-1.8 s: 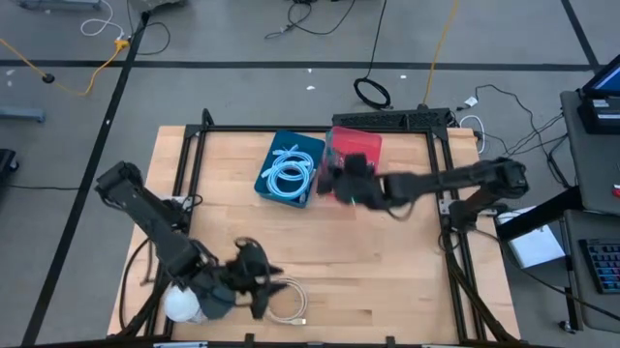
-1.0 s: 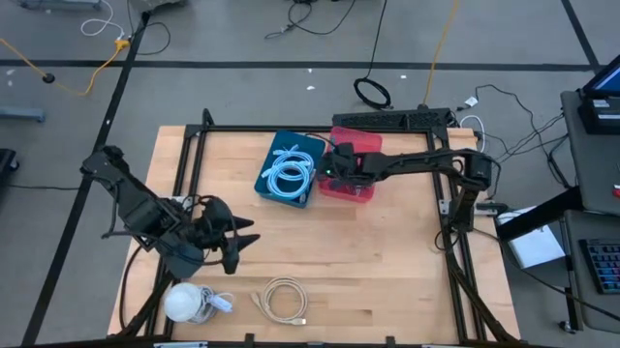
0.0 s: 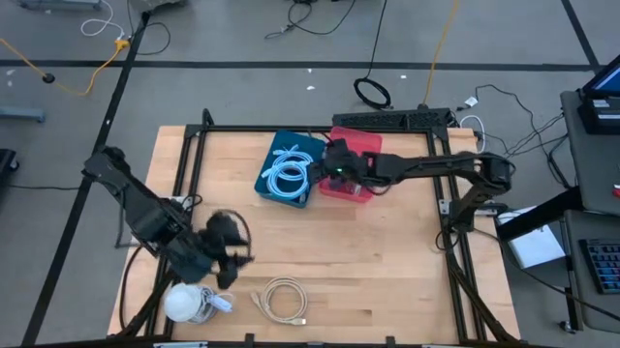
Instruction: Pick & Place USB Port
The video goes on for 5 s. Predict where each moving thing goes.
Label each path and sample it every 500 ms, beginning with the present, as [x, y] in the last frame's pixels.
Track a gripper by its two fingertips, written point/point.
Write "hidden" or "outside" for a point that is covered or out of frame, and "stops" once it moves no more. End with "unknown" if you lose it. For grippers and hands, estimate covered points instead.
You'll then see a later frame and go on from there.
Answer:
coiled beige USB cable: [282, 302] [282, 302] [282, 302] [282, 294] [282, 287] [286, 226] [290, 176] [290, 169] [290, 161] stops
robot's left gripper: [251, 244]/[255, 258] [251, 265]/[255, 278] [283, 278]/[286, 292] [274, 268]/[278, 280] [278, 271]/[278, 271] [277, 226]/[277, 227] [274, 157]/[275, 157] [277, 146]/[277, 146] [277, 150]/[277, 150] [280, 138]/[285, 141] [293, 197]/[293, 198]
robot's right gripper: [311, 164]/[319, 162] [318, 200]/[318, 191] [359, 267]/[358, 254] [366, 273]/[365, 259] [365, 273]/[364, 260] [364, 265]/[363, 252] [362, 256]/[363, 243] [353, 235]/[356, 223] [349, 222]/[352, 211] stops

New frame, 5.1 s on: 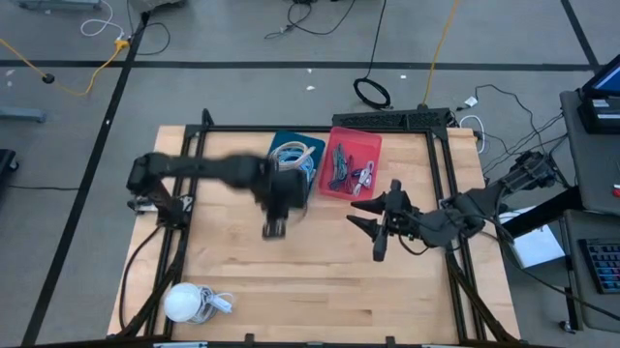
coiled beige USB cable: [291, 158] [291, 158] [291, 151] [292, 145] stops
teal plastic bin: [290, 169] [290, 169] [292, 163] [293, 158] stops
coiled light blue cable: [289, 174] [289, 174] [292, 168] [294, 162] stops
robot's left gripper: [287, 215]/[287, 215] [291, 227]/[291, 227] [301, 207]/[301, 207] [302, 193]/[302, 193] [345, 221]/[345, 221] [359, 224]/[359, 224] [357, 205]/[357, 205] [354, 195]/[354, 195] [357, 190]/[357, 190] [362, 181]/[362, 181] [335, 159]/[335, 159]
robot's right gripper: [347, 216]/[351, 205] [346, 214]/[350, 203] [345, 216]/[349, 206] [338, 223]/[342, 212] [337, 222]/[341, 211] [339, 228]/[342, 217] [340, 231]/[343, 220] [340, 231]/[343, 220] [340, 231]/[343, 220] [340, 232]/[344, 221] [368, 232]/[368, 232]

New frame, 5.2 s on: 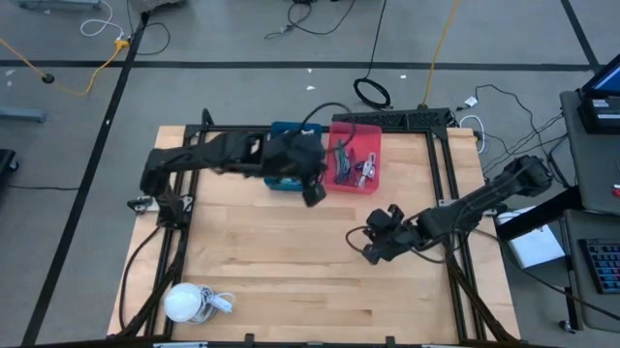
robot's left gripper: [328, 167]/[328, 167] [318, 198]/[318, 198] [312, 203]/[312, 203] [307, 206]/[307, 206] [306, 206]/[306, 206] [305, 207]/[305, 207] [306, 207]/[306, 207] [301, 211]/[301, 211] [299, 210]/[299, 210] [291, 196]/[291, 196] [256, 171]/[256, 171]
robot's right gripper: [363, 232]/[363, 232] [369, 209]/[369, 209] [367, 196]/[367, 196] [369, 187]/[369, 187] [371, 181]/[371, 181] [357, 205]/[357, 205] [361, 206]/[361, 206] [366, 192]/[366, 192] [368, 186]/[368, 186] [356, 192]/[356, 192] [354, 189]/[354, 189]

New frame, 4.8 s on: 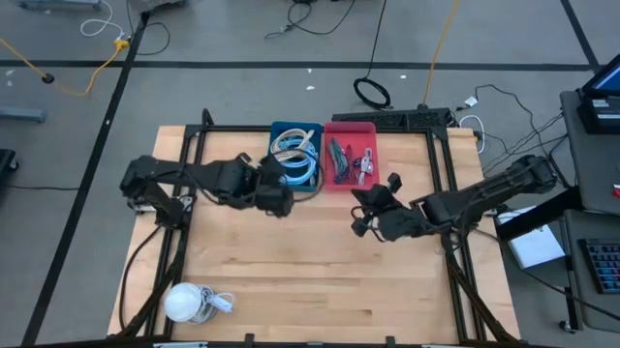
robot's left gripper: [274, 178]/[274, 178] [244, 175]/[244, 175] [259, 164]/[259, 164] [275, 164]/[275, 164] [267, 155]/[267, 155] [254, 159]/[254, 159] [244, 182]/[244, 182] [250, 195]/[250, 195] stops
robot's right gripper: [352, 190]/[352, 190] [357, 192]/[357, 192] [356, 196]/[356, 196] [358, 194]/[358, 194] [356, 195]/[356, 195] [355, 216]/[355, 216] [376, 203]/[376, 203] [378, 209]/[378, 209] [380, 214]/[380, 214] stops

